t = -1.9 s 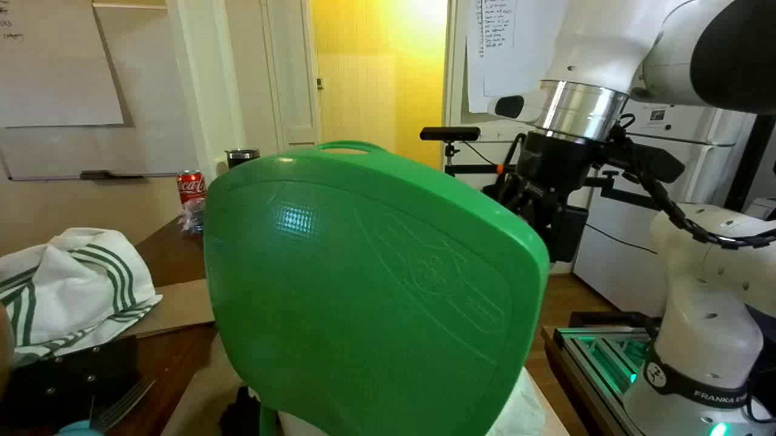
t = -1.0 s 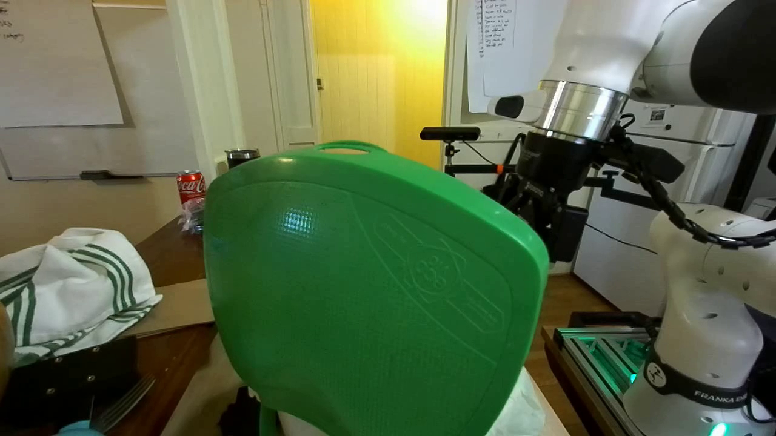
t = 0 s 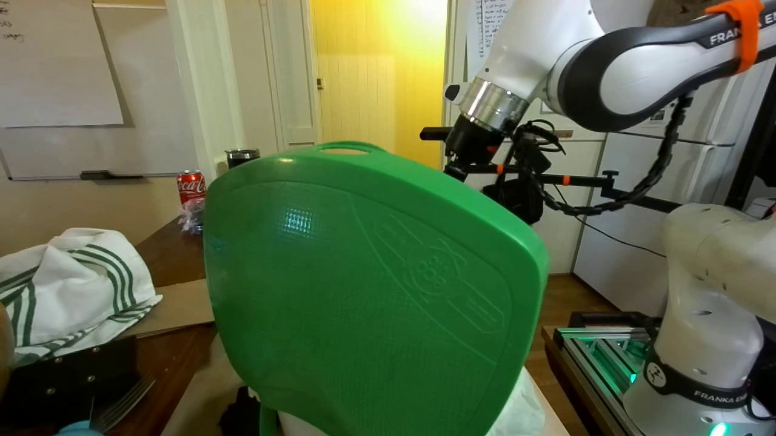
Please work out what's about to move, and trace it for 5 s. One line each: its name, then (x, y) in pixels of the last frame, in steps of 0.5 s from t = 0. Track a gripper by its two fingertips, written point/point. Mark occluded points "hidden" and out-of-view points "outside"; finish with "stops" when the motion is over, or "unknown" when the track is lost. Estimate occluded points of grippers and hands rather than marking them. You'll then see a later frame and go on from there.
gripper: (436, 208)/(427, 226) (410, 205)/(394, 221) (388, 213)/(367, 228) (365, 225)/(341, 240) (342, 242)/(316, 259) (332, 260)/(304, 278) (333, 267)/(303, 285) (332, 266)/(302, 283) (331, 262)/(301, 279) (326, 236)/(294, 248) (350, 224)/(319, 236)

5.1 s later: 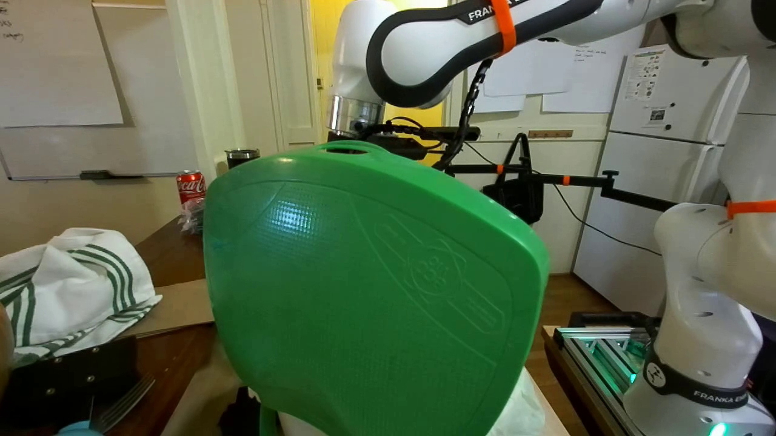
gripper: (353, 225)/(322, 237) (368, 235)/(339, 249) (371, 242)/(350, 253) (372, 240)/(360, 247) (375, 243)/(371, 245) (397, 241)/(394, 244) (423, 242)/(421, 245) (434, 237)/(429, 247) (407, 205)/(392, 215) (382, 227)/(362, 239) (371, 245)/(349, 259)

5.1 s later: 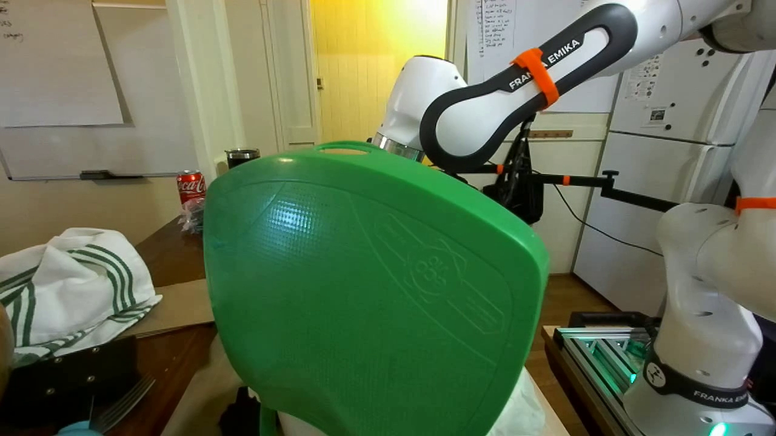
gripper: (370, 244)/(348, 258) (367, 255)/(342, 268) (347, 277)/(319, 291) (331, 296)/(303, 314) (326, 305)/(297, 323) (323, 311)/(293, 330) (318, 318)/(287, 336) (313, 326)/(286, 341) (315, 328)/(284, 347) (306, 333)/(283, 347) (304, 333)/(277, 349)

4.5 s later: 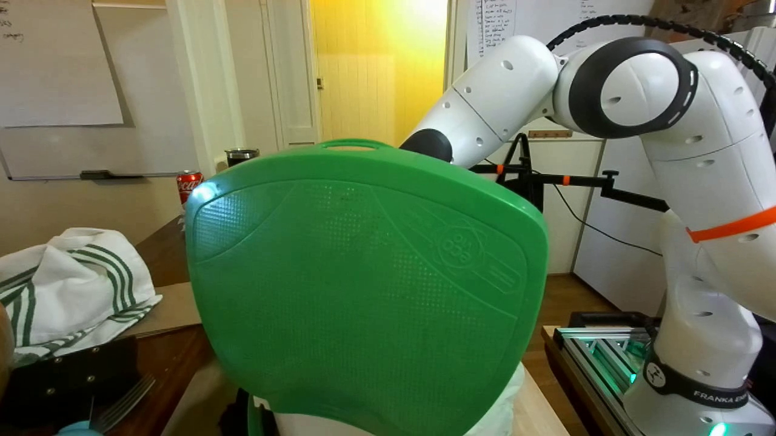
gripper: (306, 333)/(284, 347) (305, 332)/(276, 350) (294, 336)/(282, 344) (290, 327)/(278, 333) (285, 288)/(273, 293) (304, 256)/(292, 259) (333, 230)/(323, 233) (364, 214)/(354, 216) (384, 208)/(375, 210) stops

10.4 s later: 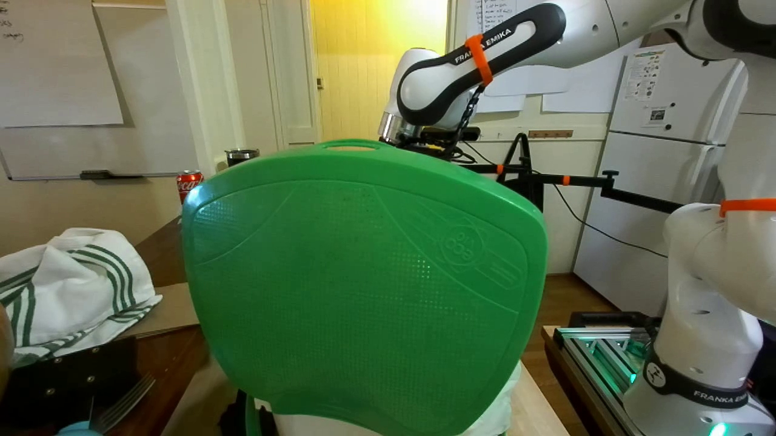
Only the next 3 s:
gripper: (378, 215)/(370, 216) (379, 212)/(371, 214) (381, 215)/(373, 217) (387, 212)/(371, 216) (390, 206)/(368, 211) (390, 198)/(368, 203) (395, 192)/(375, 197)

